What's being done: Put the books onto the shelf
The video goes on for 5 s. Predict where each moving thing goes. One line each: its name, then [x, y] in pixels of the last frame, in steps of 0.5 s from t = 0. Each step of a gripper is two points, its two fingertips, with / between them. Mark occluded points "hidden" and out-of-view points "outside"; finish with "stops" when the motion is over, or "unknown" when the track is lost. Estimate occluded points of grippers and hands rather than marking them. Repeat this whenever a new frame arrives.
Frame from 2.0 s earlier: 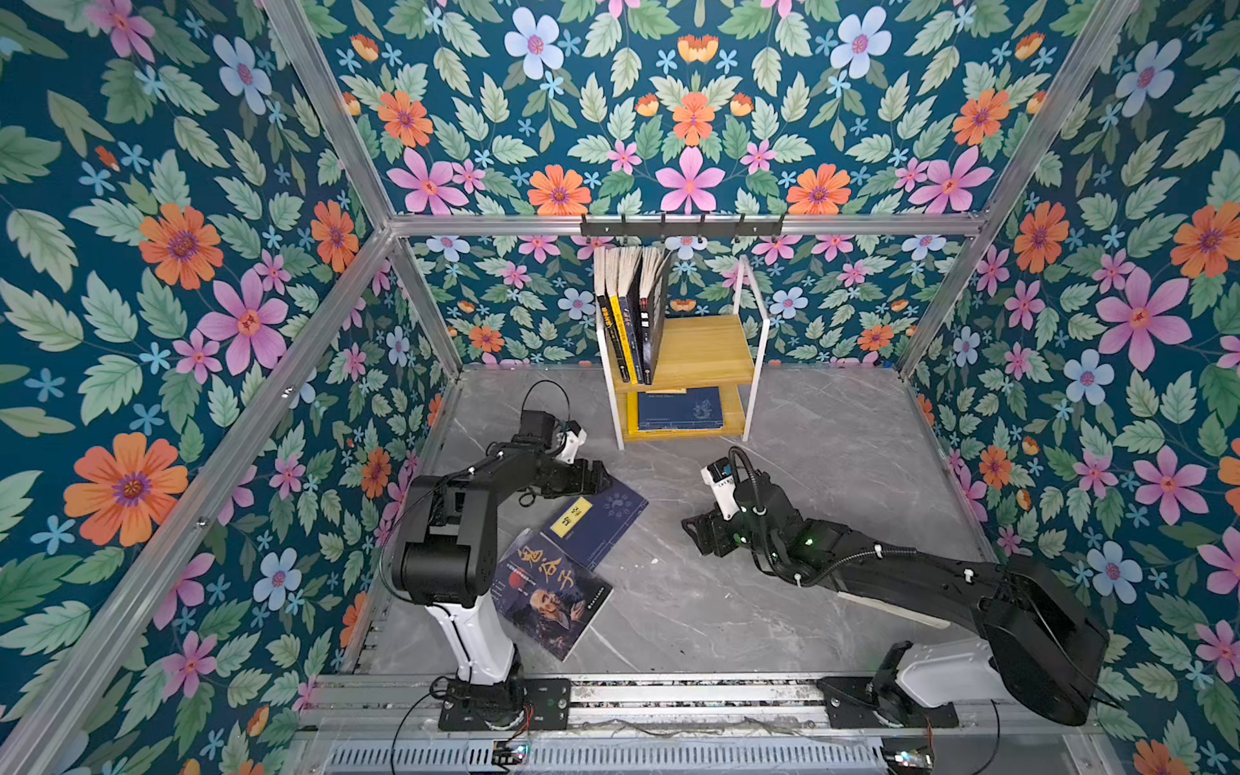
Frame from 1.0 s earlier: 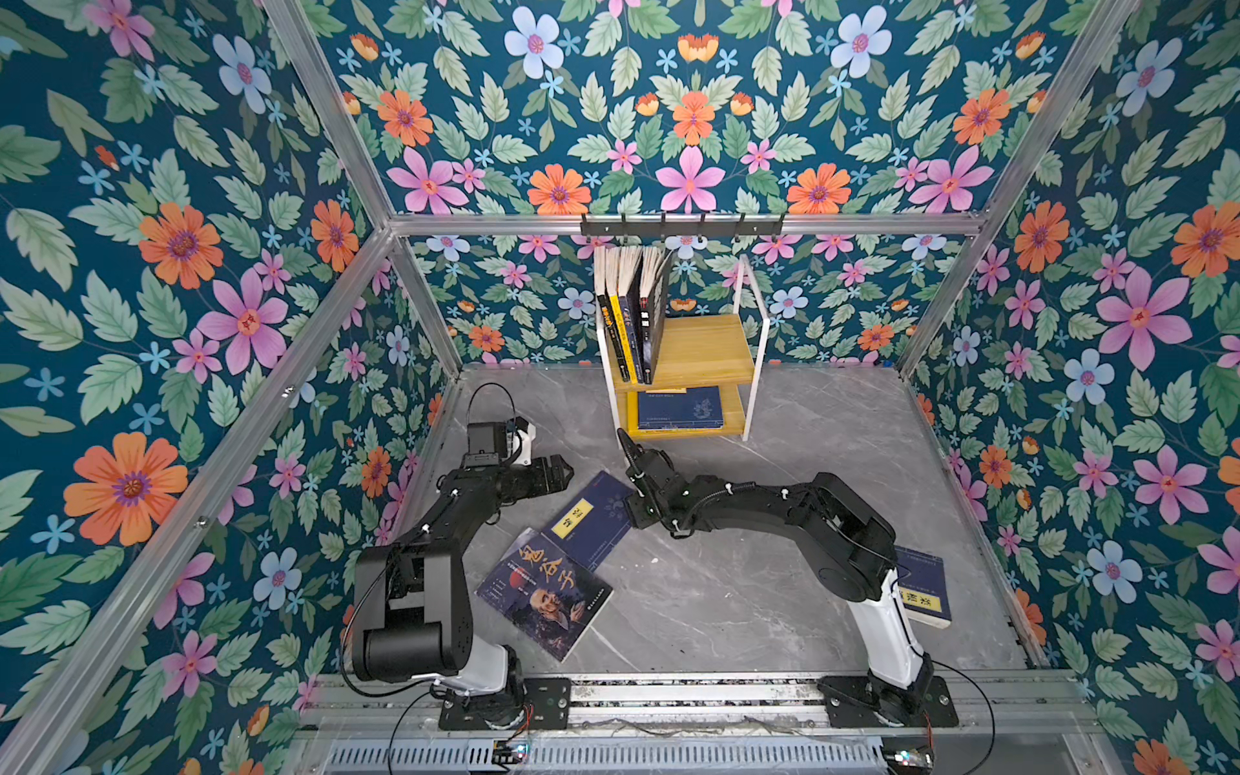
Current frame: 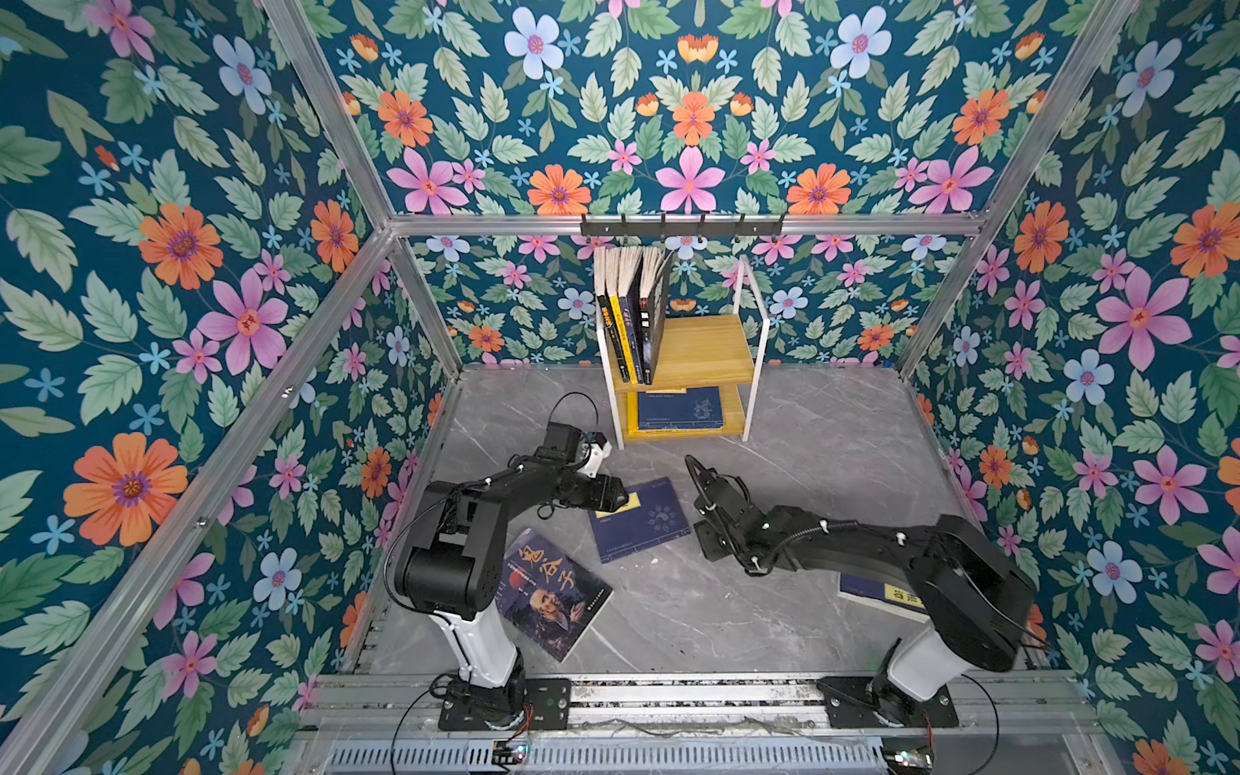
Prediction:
blue book with yellow label: [639, 519] [652, 528] [661, 531] [669, 522] [675, 503] [684, 497] [693, 498] [685, 501] [671, 503] [658, 508] [652, 508]
left gripper: [628, 496]/[626, 502] [634, 505]/[630, 510] [638, 511]/[634, 517] [645, 501]/[641, 509] [646, 495]/[642, 504] [653, 499]/[649, 508] [655, 504]/[651, 512] [638, 492]/[634, 502] [625, 479]/[621, 490] stops
right gripper: [694, 525]/[697, 533] [688, 553]/[694, 559] [675, 555]/[681, 565] [662, 543]/[670, 558] [670, 520]/[676, 533] [669, 509]/[675, 522] [670, 505]/[675, 518] [653, 501]/[658, 513] [633, 499]/[637, 513] [624, 512]/[630, 526] [641, 518]/[645, 531]

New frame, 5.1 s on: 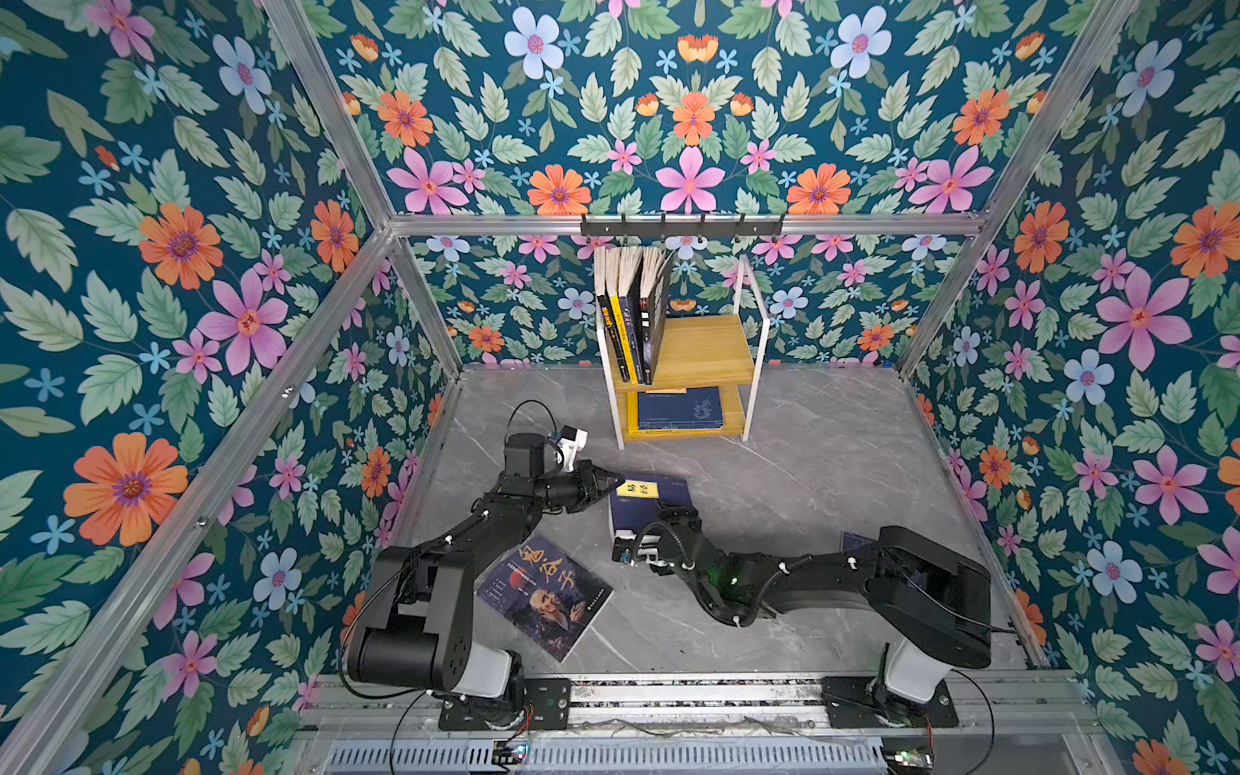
blue book with yellow label: [651, 508] [666, 504] [694, 438] [691, 422] [687, 422] stops
left gripper: [624, 477]/[620, 484] [622, 467]/[618, 475] [579, 457]/[577, 463] [562, 449]/[560, 455] stops
right gripper: [645, 519]/[649, 533] [661, 510]/[665, 523] [680, 444]/[682, 457] [674, 426]/[676, 439] [673, 425]/[675, 438] [670, 425]/[672, 438] [666, 416]/[668, 430] [663, 413]/[665, 429] [668, 415]/[670, 432] [680, 415]/[682, 432] [696, 413]/[697, 428]

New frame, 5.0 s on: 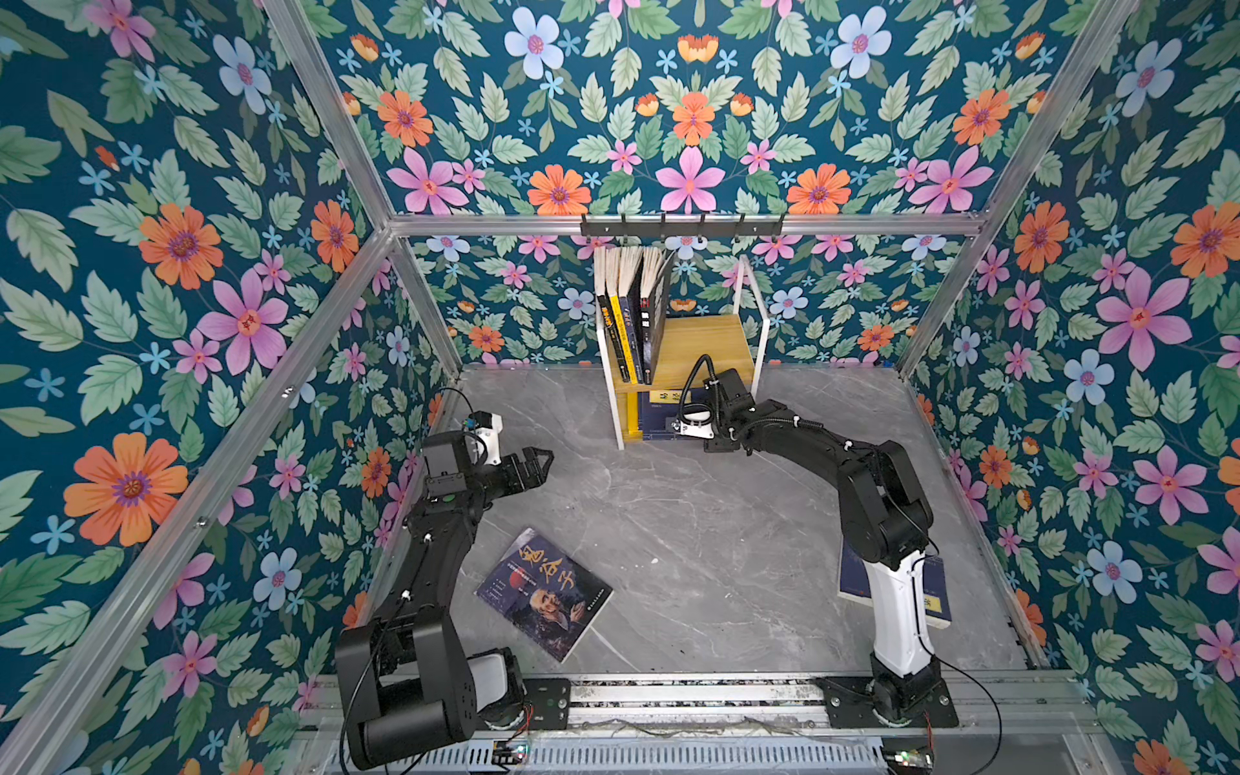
dark book with portrait cover: [544, 591] [544, 591] [544, 591] [544, 591] [544, 591] [544, 591] [544, 591] [544, 591] [544, 591] [562, 569] [580, 546]
left gripper: [554, 451]/[554, 457] [554, 451]/[553, 457] [553, 451]/[552, 457] [552, 451]/[551, 457] [552, 451]/[550, 457] [549, 451]/[549, 457] [548, 451]/[547, 457] [542, 473]/[539, 480] [528, 589]/[524, 595] [544, 566]/[540, 573] [563, 534]/[559, 541]
right gripper: [696, 413]/[697, 428] [689, 414]/[691, 427] [685, 413]/[687, 423] [681, 410]/[683, 419] [689, 410]/[691, 420] [693, 408]/[695, 418] [691, 414]/[693, 424] [672, 456]/[674, 466] [621, 519]/[627, 527] stops

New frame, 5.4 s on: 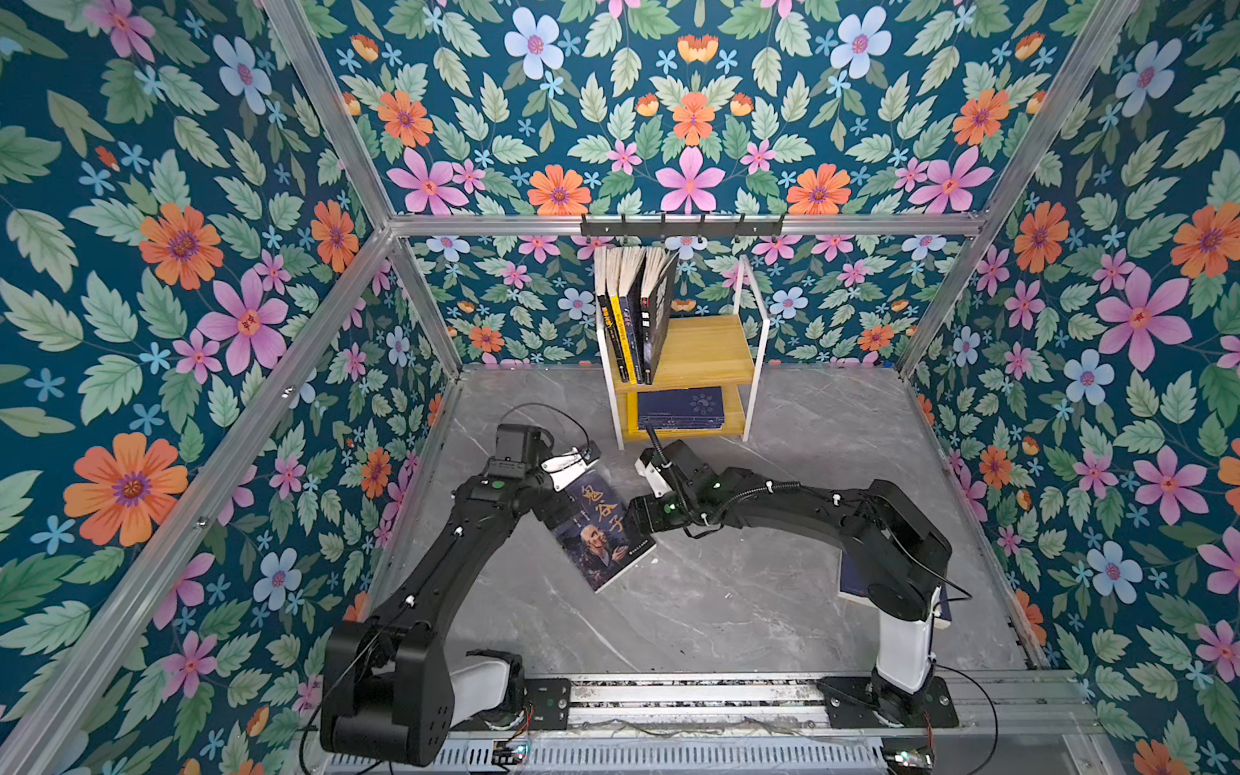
dark book with portrait cover: [595, 527] [597, 529] [597, 529] [591, 519] [586, 506] [584, 471] [594, 452] [606, 456] [626, 466] [638, 489] [645, 519]
left gripper: [577, 508]/[573, 515] [548, 492]/[546, 502] [556, 510]/[550, 523] [571, 507]/[567, 520] [573, 495]/[569, 506] [571, 462]/[567, 470] [579, 447]/[575, 453] [587, 451]/[583, 456] [587, 450]/[582, 449] [604, 467]/[599, 462] [634, 496]/[628, 488]
right gripper: [626, 510]/[630, 519] [601, 490]/[604, 500] [614, 504]/[618, 512] [599, 495]/[604, 502] [606, 487]/[611, 494] [623, 473]/[629, 478] [623, 454]/[630, 452] [621, 452]/[628, 444] [642, 467]/[647, 458] [654, 488]/[658, 478] [659, 513]/[665, 502]

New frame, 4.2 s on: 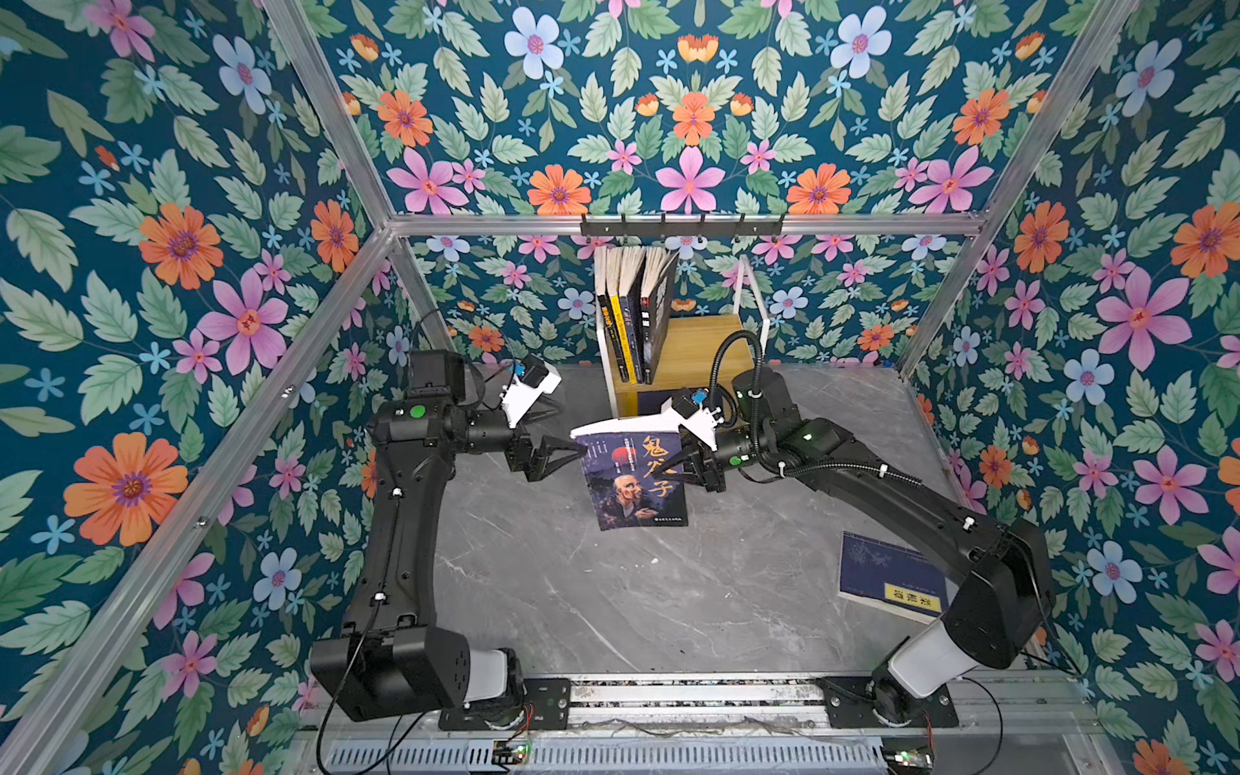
dark book with portrait cover: [634, 471] [641, 501] [641, 514] [628, 477] [625, 452] [647, 428] [679, 391] [711, 355] [724, 325] [703, 308] [674, 308]
left gripper: [587, 449]/[581, 446] [616, 479]/[610, 472] [631, 490]/[625, 483] [608, 454]/[602, 454] [596, 431]/[590, 434] [589, 411]/[583, 416] [575, 383]/[571, 390] [562, 355]/[558, 364] [585, 352]/[581, 363] [602, 349]/[599, 361] [615, 352]/[610, 364]
right gripper: [651, 473]/[655, 463] [656, 498]/[661, 487] [666, 514]/[673, 500] [658, 501]/[667, 487] [638, 486]/[648, 476] [654, 462]/[663, 454] [690, 428]/[700, 421] [727, 393]/[736, 389] [725, 367]/[735, 364] [700, 345]/[710, 343] [677, 347]/[688, 343]

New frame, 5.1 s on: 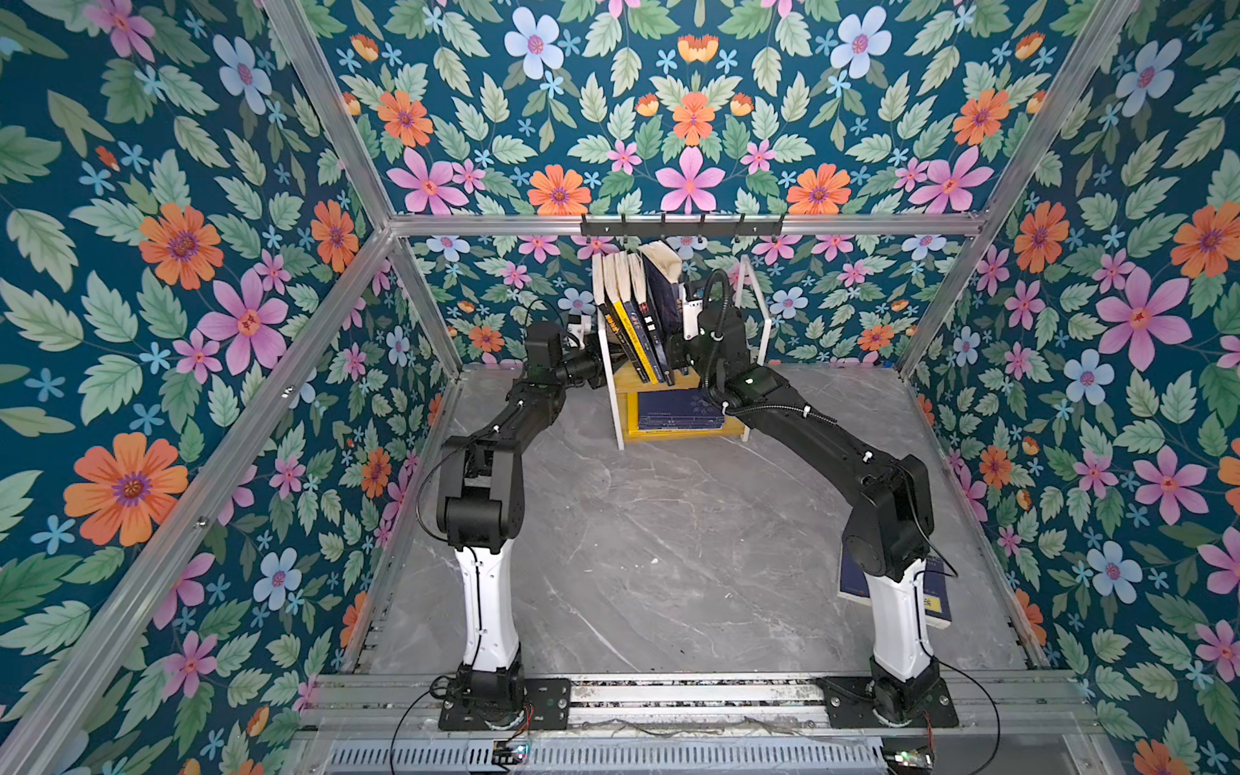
blue book with yellow label: [893, 577] [893, 577] [893, 577] [893, 577] [893, 577] [893, 577] [893, 577] [887, 574] [844, 553] [761, 512] [759, 512]
left gripper: [618, 353]/[612, 364] [604, 351]/[601, 364] [586, 370]/[583, 380] [568, 391]/[566, 397] [571, 435]/[569, 440] [559, 434]/[557, 440] [551, 432]/[549, 438] [549, 431]/[547, 437] [546, 429]/[544, 435] [546, 426]/[544, 432] [589, 438]/[587, 444]
right gripper: [672, 347]/[684, 343] [666, 351]/[686, 345] [694, 374]/[709, 367] [723, 399]/[732, 391] [834, 466]/[840, 474] [869, 516]/[875, 524] [895, 541]/[901, 548] [914, 544]/[920, 552] [867, 518]/[873, 526] [769, 463]/[775, 471] [798, 502]/[804, 510]

